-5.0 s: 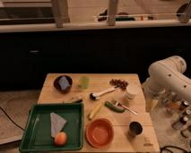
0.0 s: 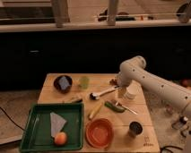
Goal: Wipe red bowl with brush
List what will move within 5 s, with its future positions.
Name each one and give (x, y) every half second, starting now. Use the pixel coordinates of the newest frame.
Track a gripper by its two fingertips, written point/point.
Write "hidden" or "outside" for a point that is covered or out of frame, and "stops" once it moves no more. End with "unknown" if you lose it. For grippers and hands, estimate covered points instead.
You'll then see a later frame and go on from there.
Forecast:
robot's right gripper: (120, 97)/(117, 80) (118, 96)/(115, 79) (118, 96)/(115, 79) (118, 96)/(115, 80) (118, 96)/(116, 80) (120, 96)/(117, 81) (114, 97)/(106, 82) (113, 98)/(103, 84) (112, 98)/(103, 87) (109, 95)/(106, 91) (108, 93)/(107, 92)

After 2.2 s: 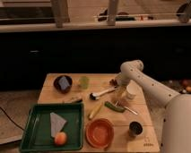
white dish brush with black bristles: (104, 93) (104, 93) (104, 93) (104, 93) (104, 93) (105, 93) (105, 93) (106, 96) (106, 98) (106, 100) (107, 102)
robot's right gripper: (119, 96)/(116, 80) (118, 97)/(113, 81) (113, 97)/(104, 83) (113, 98)/(103, 85) (111, 97)/(104, 89) (108, 93)/(107, 92) (108, 91)/(108, 90) (109, 88)/(108, 88) (108, 86)/(108, 85) (110, 88)/(109, 87) (111, 90)/(111, 89)

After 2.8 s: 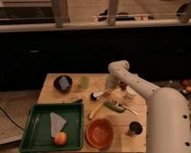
white dish brush with black bristles: (105, 93) (105, 95) (106, 97) (106, 99) (106, 101) (107, 103) (107, 105) (108, 107) (108, 109) (108, 112) (109, 114)
robot's right gripper: (108, 93)/(107, 92) (109, 89)/(108, 88) (109, 87)/(108, 86) (110, 88)/(109, 87) (111, 89)/(110, 88) (113, 91)/(112, 90) (114, 94)/(114, 93) (116, 97)/(115, 96) (116, 101)/(115, 100) (116, 105)/(115, 104) (114, 110)/(112, 109)

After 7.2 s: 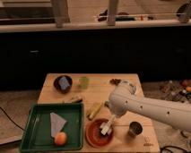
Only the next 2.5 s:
white dish brush with black bristles: (112, 120) (108, 121) (104, 123) (101, 123) (105, 121) (109, 119)
robot's right gripper: (116, 116)/(115, 115) (114, 113)/(113, 112) (106, 113)/(105, 113) (105, 120)/(104, 120) (115, 120)/(114, 120) (112, 115)/(111, 115)

